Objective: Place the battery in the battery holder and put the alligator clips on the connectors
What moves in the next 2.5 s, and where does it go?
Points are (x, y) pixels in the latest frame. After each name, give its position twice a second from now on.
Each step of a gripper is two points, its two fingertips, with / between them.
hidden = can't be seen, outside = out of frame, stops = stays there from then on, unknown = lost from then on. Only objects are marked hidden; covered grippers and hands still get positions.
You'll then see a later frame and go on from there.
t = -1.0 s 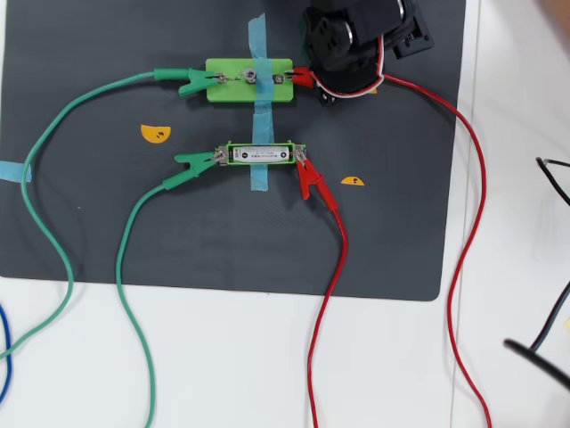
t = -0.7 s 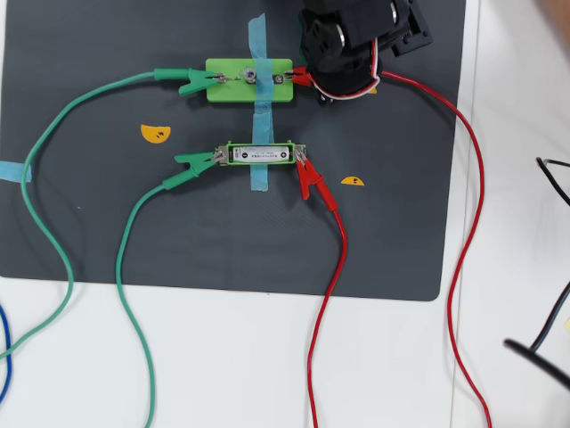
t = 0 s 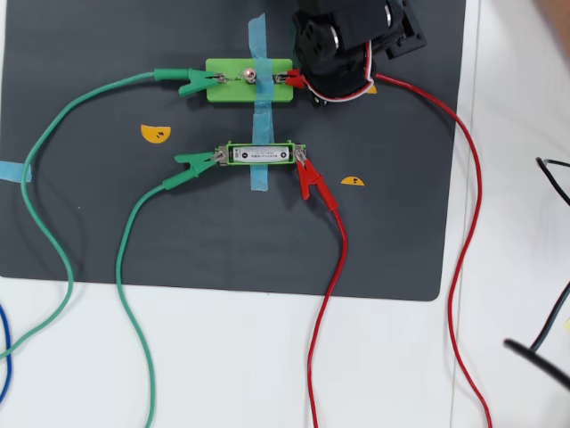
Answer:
black robot gripper: (317, 92)/(315, 70) (319, 115)/(313, 70) (321, 133)/(310, 69) (329, 129)/(303, 66) (322, 132)/(288, 77) (306, 138)/(278, 93)

